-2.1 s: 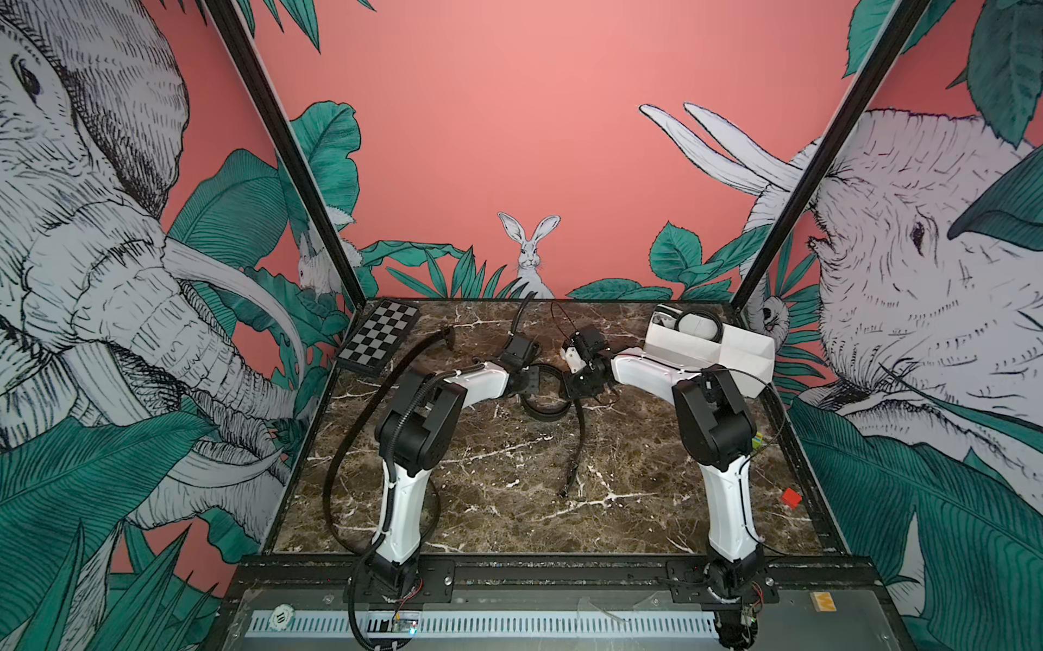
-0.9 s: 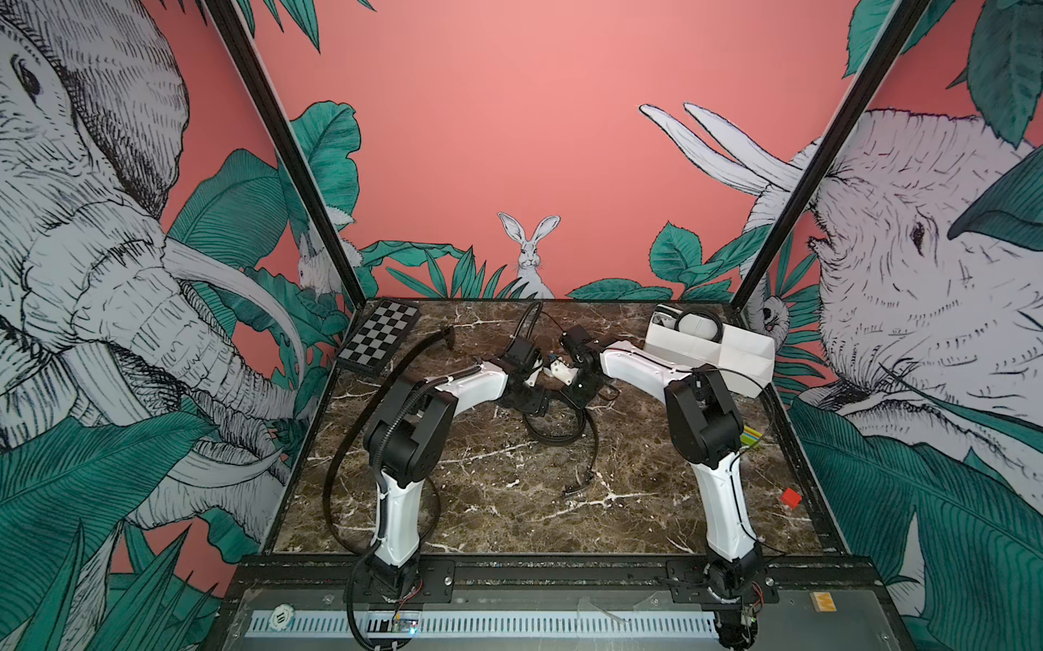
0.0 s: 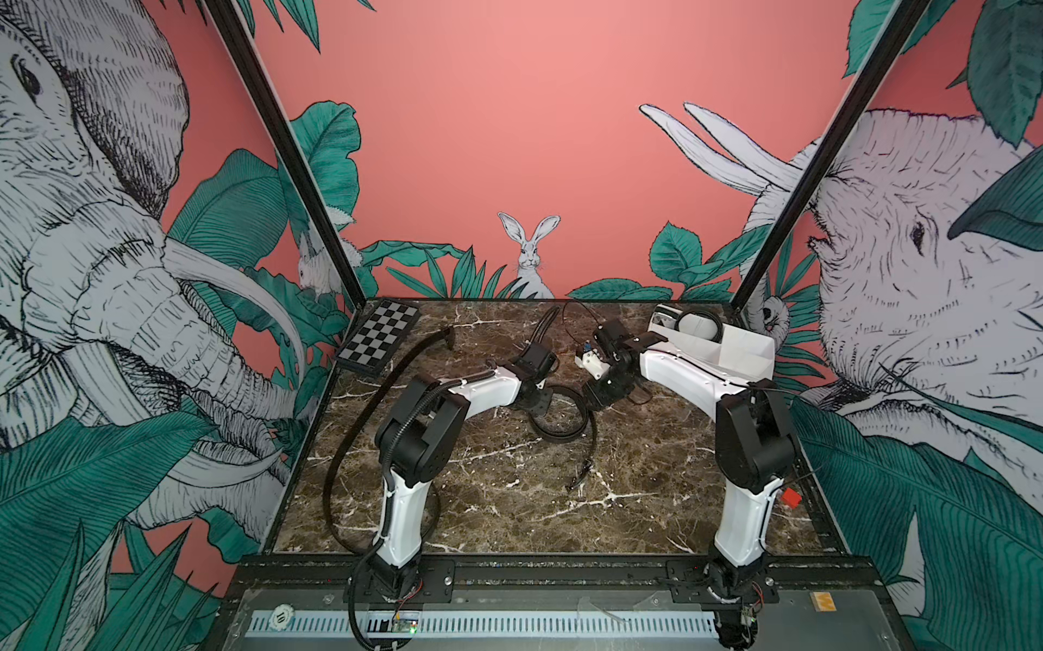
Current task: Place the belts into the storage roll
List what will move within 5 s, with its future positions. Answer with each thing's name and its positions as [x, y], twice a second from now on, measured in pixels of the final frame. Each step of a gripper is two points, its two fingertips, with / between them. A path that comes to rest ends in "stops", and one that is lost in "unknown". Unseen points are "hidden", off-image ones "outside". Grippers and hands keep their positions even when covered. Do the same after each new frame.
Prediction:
coiled black belt: [564, 423] [564, 423] [569, 419] [572, 412] [575, 409] [562, 407] [546, 404] [543, 404] [549, 416] [555, 425] [559, 429]
left gripper: [533, 410]/[543, 405] [533, 410]/[543, 405] [532, 406]/[543, 401] [526, 400]/[537, 395] [525, 397]/[536, 393] [525, 396]/[536, 391] [526, 394]/[536, 389] [528, 394]/[539, 389] [528, 422]/[541, 415] [536, 456]/[550, 444] [545, 484]/[560, 467]
right gripper: [587, 400]/[596, 409] [588, 418]/[598, 426] [599, 413]/[609, 421] [610, 414]/[620, 422] [618, 415]/[628, 423] [606, 405]/[617, 413] [590, 393]/[601, 401] [572, 394]/[582, 402] [573, 401]/[583, 409] [574, 405]/[583, 413] [576, 411]/[586, 419]

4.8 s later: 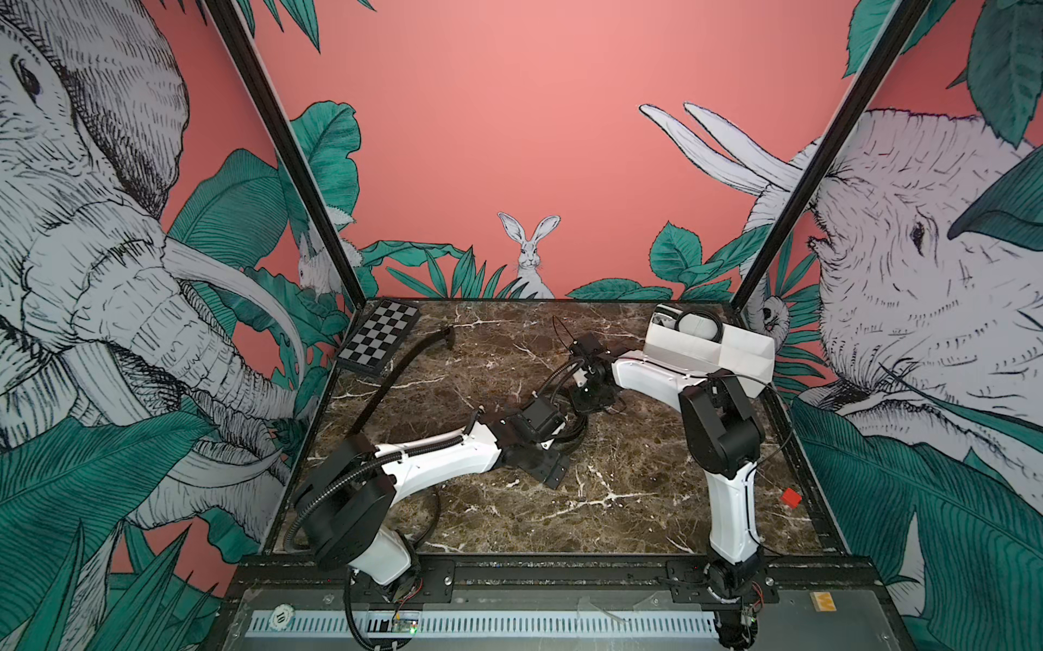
coiled black belt: [556, 426] [566, 433] [571, 440] [572, 443] [572, 443] [572, 443] [572, 443] [571, 446] [571, 449] stops
left gripper: [552, 485]/[566, 467] [531, 482]/[548, 467] [542, 475]/[555, 459] [551, 473]/[559, 456] [551, 469]/[563, 456] [538, 478]/[556, 462] [528, 484]/[549, 466] [529, 476]/[548, 463] [530, 468]/[547, 460] [531, 461]/[546, 457] [535, 458]/[548, 454]
right gripper: [574, 405]/[583, 413] [582, 423]/[592, 430] [586, 433]/[596, 439] [587, 435]/[596, 441] [587, 435]/[596, 441] [587, 435]/[596, 442] [587, 437]/[597, 443] [587, 438]/[597, 445] stops

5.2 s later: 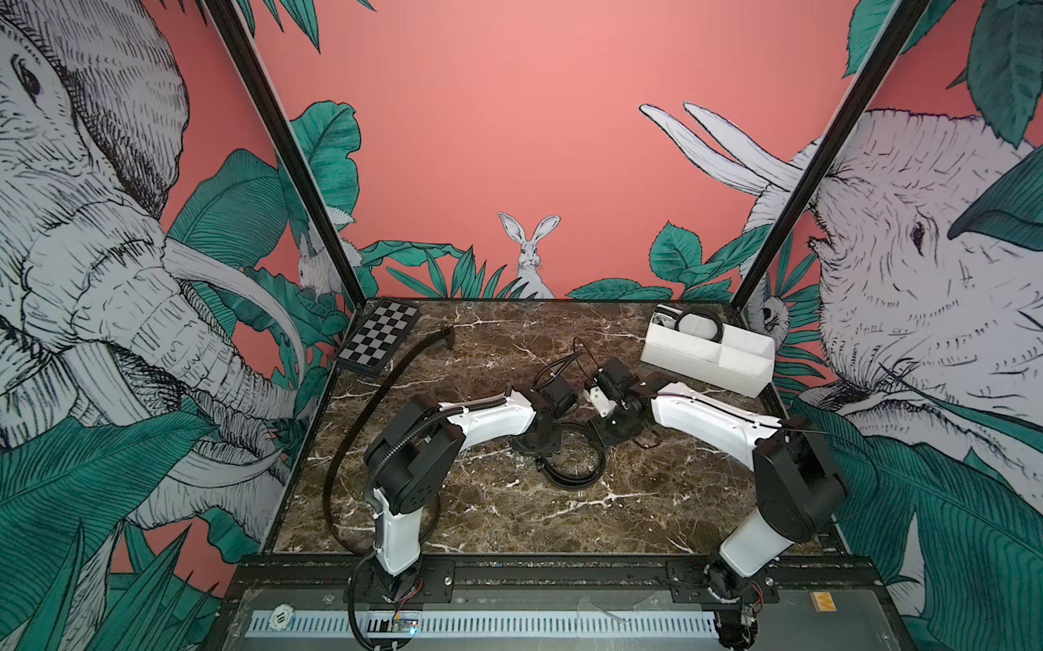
coiled black belt: [570, 456] [574, 457] [575, 459] [569, 453] [560, 444] [557, 436] stops
left gripper: [536, 457]/[549, 452] [539, 454]/[551, 449] [544, 454]/[554, 448] [536, 457]/[547, 451] [523, 462]/[536, 456] [520, 467]/[536, 457] [521, 467]/[538, 457] [523, 467]/[539, 457] [521, 472]/[539, 459] [525, 458]/[546, 448] [532, 439]/[554, 433]
right gripper: [595, 439]/[606, 448] [596, 441]/[608, 449] [596, 443]/[608, 452] [596, 443]/[606, 453] [595, 440]/[603, 453] [585, 436]/[595, 449] [584, 435]/[593, 448] [581, 435]/[592, 448] [577, 431]/[588, 443] [578, 423]/[589, 434] [581, 415]/[592, 425]

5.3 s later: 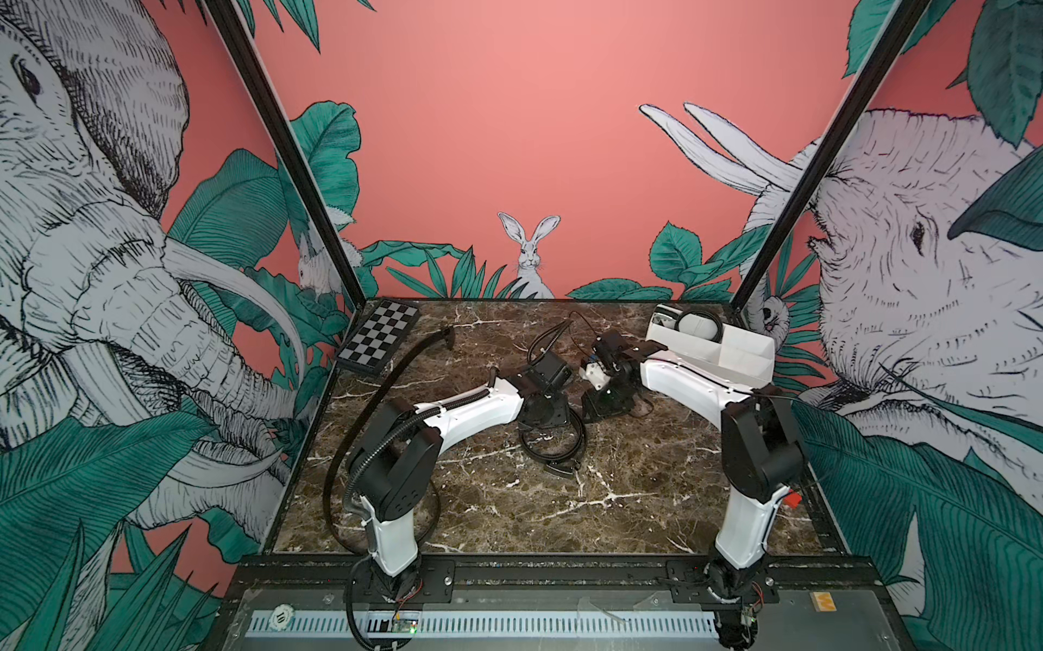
left gripper: [536, 428]/[559, 425] [541, 428]/[565, 426] [543, 427]/[568, 425] [542, 429]/[567, 427] [544, 433]/[567, 431] [543, 435]/[567, 432] [544, 436]/[567, 433] [545, 437]/[566, 434] [549, 440]/[567, 437] [552, 442]/[570, 438] [541, 431]/[561, 428]
right gripper: [583, 410]/[593, 420] [585, 423]/[593, 434] [583, 425]/[592, 437] stops

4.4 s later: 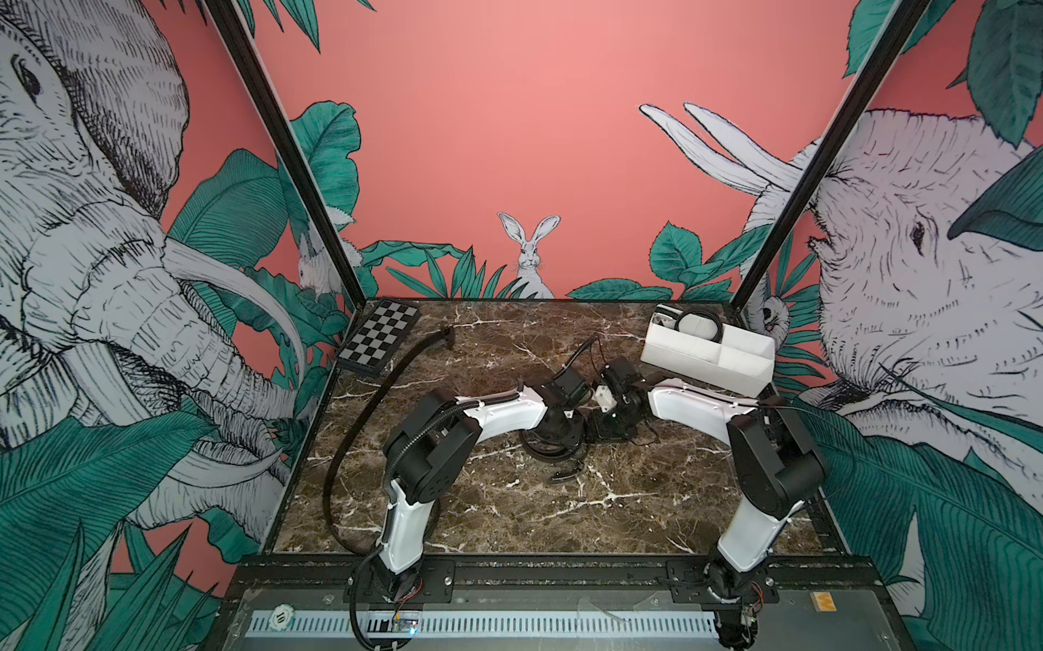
coiled black belt: [554, 438] [558, 439] [567, 429] [569, 427] [555, 427] [531, 415] stops
left gripper: [554, 444]/[572, 439] [543, 433]/[563, 430] [540, 414]/[557, 409] [534, 403]/[550, 396] [532, 401]/[549, 395] [531, 400]/[548, 394] stops
right gripper: [583, 431]/[592, 443] [586, 433]/[596, 443] [598, 437]/[608, 447] [604, 451]/[614, 461] [573, 451]/[585, 461] [548, 412]/[559, 422] [566, 385]/[576, 397] [564, 392]/[573, 404] [560, 392]/[568, 404] stops

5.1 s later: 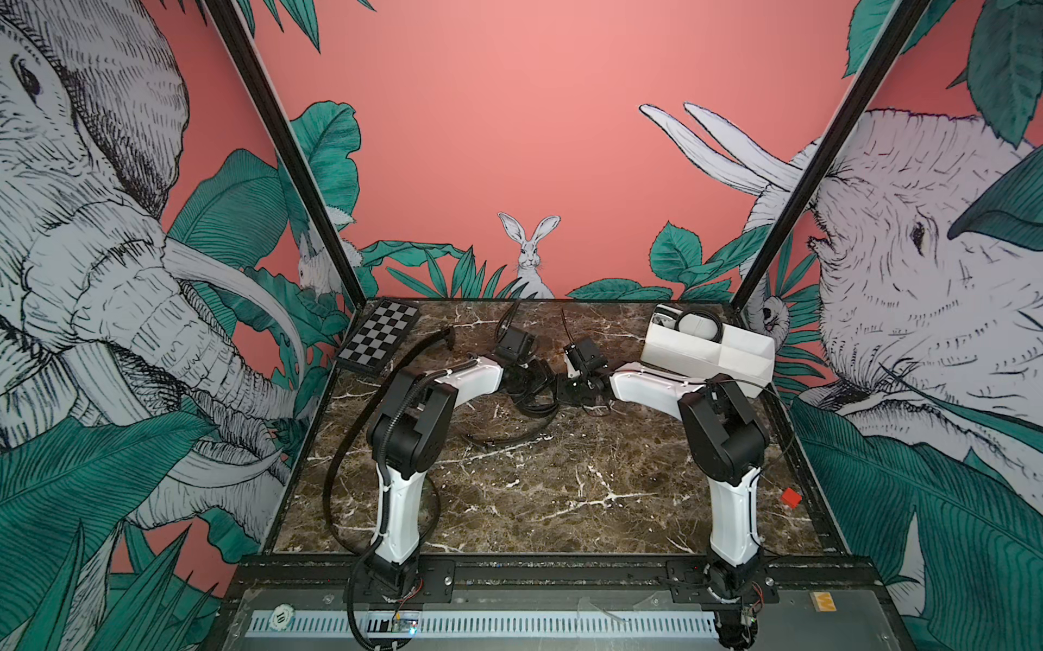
coiled black belt: [528, 410] [528, 412] [530, 410] [535, 407] [536, 407] [541, 409] [541, 413] [541, 413] [541, 413] [548, 420] [554, 445]
left gripper: [528, 394]/[546, 386] [523, 381]/[546, 363] [505, 441]/[521, 428] [521, 461]/[535, 443] [515, 454]/[530, 439] [533, 418]/[551, 412] [533, 444]/[545, 431] [525, 443]/[542, 427] [523, 433]/[544, 422] [520, 430]/[538, 423] [530, 448]/[543, 439]
right gripper: [556, 391]/[564, 404] [556, 391]/[564, 404] [556, 391]/[564, 404] [554, 392]/[564, 404] [554, 392]/[564, 404] [557, 399]/[567, 410] [560, 403]/[570, 414] [561, 404]/[570, 415] [561, 404]/[570, 415] [571, 417]/[582, 425] [589, 412]/[602, 420]

